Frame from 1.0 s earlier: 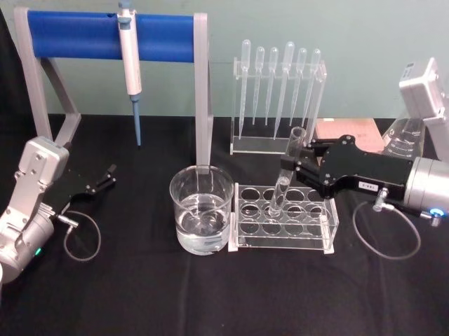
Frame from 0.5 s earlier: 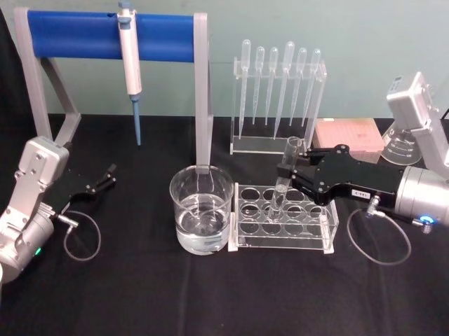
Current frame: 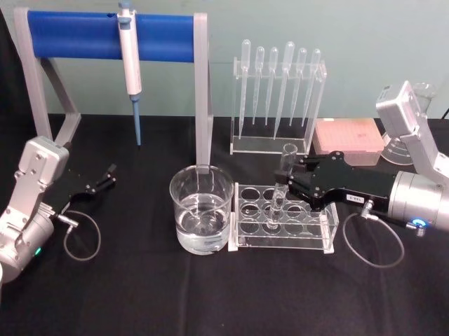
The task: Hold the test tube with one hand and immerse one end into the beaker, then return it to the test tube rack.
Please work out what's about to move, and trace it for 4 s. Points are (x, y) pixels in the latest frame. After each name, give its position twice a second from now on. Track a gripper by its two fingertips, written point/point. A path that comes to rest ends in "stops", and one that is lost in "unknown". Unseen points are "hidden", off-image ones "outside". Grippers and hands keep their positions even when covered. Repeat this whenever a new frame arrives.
clear glass test tube: (281, 188) (280, 193) (279, 197) (276, 201) (274, 204) stops
robot's right gripper: (279, 178)/(285, 169) (279, 183)/(285, 175) (278, 187)/(283, 178) (272, 194)/(286, 170) (280, 165)/(305, 128) (331, 138)/(374, 122) (338, 159)/(381, 146) stops

